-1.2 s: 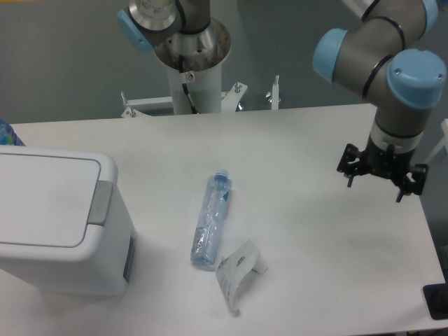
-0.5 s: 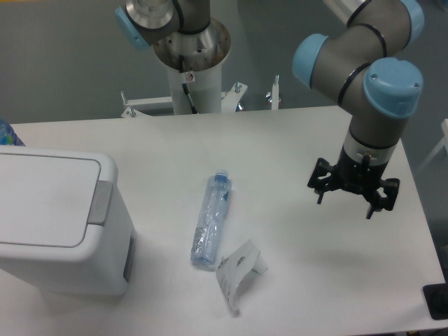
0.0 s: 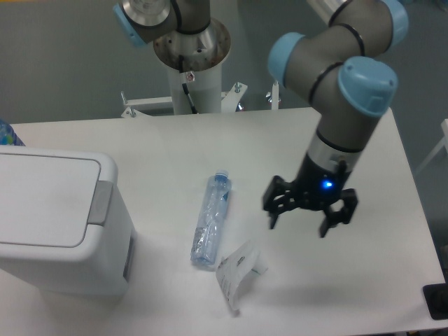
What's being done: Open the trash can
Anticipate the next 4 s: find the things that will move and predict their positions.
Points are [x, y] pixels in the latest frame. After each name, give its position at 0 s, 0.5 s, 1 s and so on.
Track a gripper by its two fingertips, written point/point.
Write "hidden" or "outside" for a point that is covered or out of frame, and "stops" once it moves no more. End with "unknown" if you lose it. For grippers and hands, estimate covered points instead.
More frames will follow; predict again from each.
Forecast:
gripper: [321, 235]/[274, 228] [250, 242]/[196, 230] [183, 229]/[127, 216] [155, 229]/[102, 215] [155, 229]/[102, 216] [156, 229]/[102, 216] [156, 229]/[103, 217] [156, 229]/[102, 217] [179, 233]/[121, 220]

